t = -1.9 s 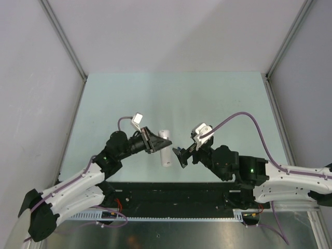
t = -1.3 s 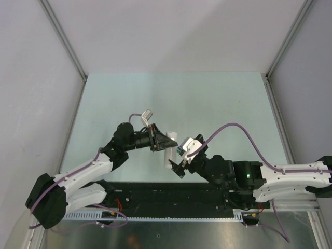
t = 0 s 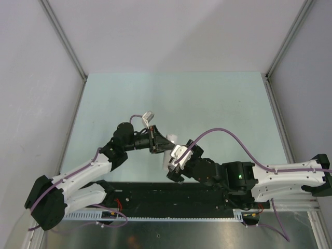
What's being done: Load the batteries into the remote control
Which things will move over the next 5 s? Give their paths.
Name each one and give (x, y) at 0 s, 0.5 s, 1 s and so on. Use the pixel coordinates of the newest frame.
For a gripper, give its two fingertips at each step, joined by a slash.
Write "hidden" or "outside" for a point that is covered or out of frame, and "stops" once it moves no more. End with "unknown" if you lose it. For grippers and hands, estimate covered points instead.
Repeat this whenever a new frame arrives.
robot's right gripper: (169, 167)/(181, 147) (168, 168)/(180, 148) (169, 167)/(181, 147) (169, 163)/(182, 145) (169, 161)/(183, 143) (169, 160)/(183, 142) (170, 159)/(183, 141) stops

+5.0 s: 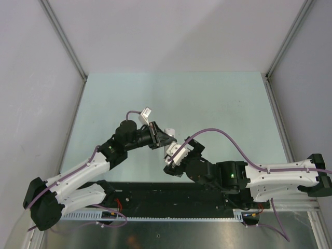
white remote control: (169, 147) (169, 149) (169, 150) (169, 152) (164, 152) (162, 153) (160, 155) stops
robot's left gripper: (175, 141)/(176, 141) (175, 142)/(176, 141) (177, 149)/(178, 149) (173, 145)/(174, 144) (168, 146)/(169, 146) (166, 147)/(167, 146) (164, 148)/(165, 148) stops
robot's right gripper: (171, 157)/(185, 139) (171, 157)/(185, 140) (174, 152)/(190, 136) (180, 143)/(198, 130) (201, 138)/(220, 136) (203, 162)/(222, 163) (207, 181)/(224, 184) (203, 185)/(221, 188) (204, 186)/(221, 188) (206, 187)/(218, 188) (191, 183)/(203, 184)

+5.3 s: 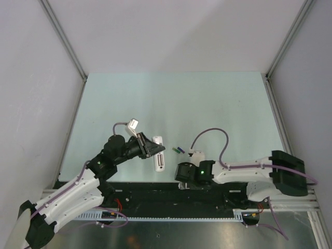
white remote control: (158, 154) (156, 154) (156, 155) (156, 155) (152, 154) (145, 151) (138, 148) (134, 147) stops
white battery cover: (185, 186) hidden hidden (154, 186) (154, 186) (154, 186) (154, 186) (154, 186) (154, 187) (156, 187) (162, 174)
robot's left gripper: (163, 147)/(163, 147) (160, 147)/(160, 147) (160, 148)/(160, 148) (160, 148)/(160, 148) (158, 147)/(158, 147) (136, 135)/(138, 135) (136, 138)/(137, 137) stops
robot's right gripper: (183, 185)/(199, 185) (174, 186)/(190, 185) (176, 187)/(189, 186) (177, 188)/(188, 187) (170, 185)/(183, 183) (158, 180)/(166, 179) (157, 184)/(165, 183) (159, 187)/(165, 186) (161, 186)/(162, 186) (161, 186)/(161, 186) (166, 182)/(166, 182)

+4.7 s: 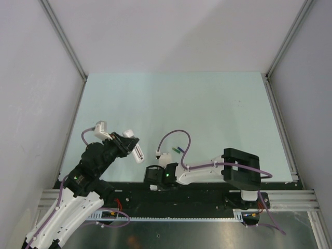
white remote control: (134, 146) (134, 146) (142, 146) (151, 145) (151, 145) (149, 148) (150, 148) (150, 149) (150, 149) (150, 148) (151, 144)
white battery cover: (156, 187) (165, 167) (180, 141) (192, 124) (193, 122) hidden hidden hidden (192, 122) hidden (192, 122)
blue battery: (181, 150) hidden hidden (181, 150) (181, 150) (181, 150) hidden hidden hidden (182, 134) (180, 139)
robot's left gripper: (135, 139)/(136, 138) (135, 139)/(136, 138) (149, 141)/(150, 141) (156, 137)/(157, 137) (154, 138)/(155, 138) (153, 140)/(154, 141) (153, 141)/(154, 141) (153, 142)/(154, 142) (154, 142)/(154, 142) (154, 142)/(154, 142) (155, 136)/(155, 136)
robot's right gripper: (163, 186)/(163, 186) (173, 166)/(173, 166) (202, 127)/(202, 127) (198, 121)/(199, 121) (192, 124)/(200, 125) (187, 146)/(192, 145) (182, 150)/(187, 147) (181, 151)/(186, 149) (183, 148)/(183, 148) (183, 137)/(183, 137) (181, 142)/(181, 142)

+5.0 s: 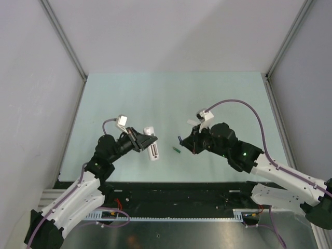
white remote control: (151, 144) (153, 139) stops
blue battery: (180, 140) (169, 149) (164, 150) (162, 145) (161, 141) stops
robot's left gripper: (155, 136)/(155, 137) (157, 130)/(158, 130) (156, 129)/(157, 129) (159, 130)/(160, 130) stops
robot's right gripper: (181, 142)/(181, 142) (169, 154)/(169, 154) (167, 153)/(167, 153) (162, 147)/(162, 147) (164, 140)/(164, 140) (161, 142)/(161, 142) (160, 143)/(160, 143) (159, 144)/(159, 144) (160, 146)/(160, 146) (161, 144)/(161, 144) (162, 143)/(162, 143)

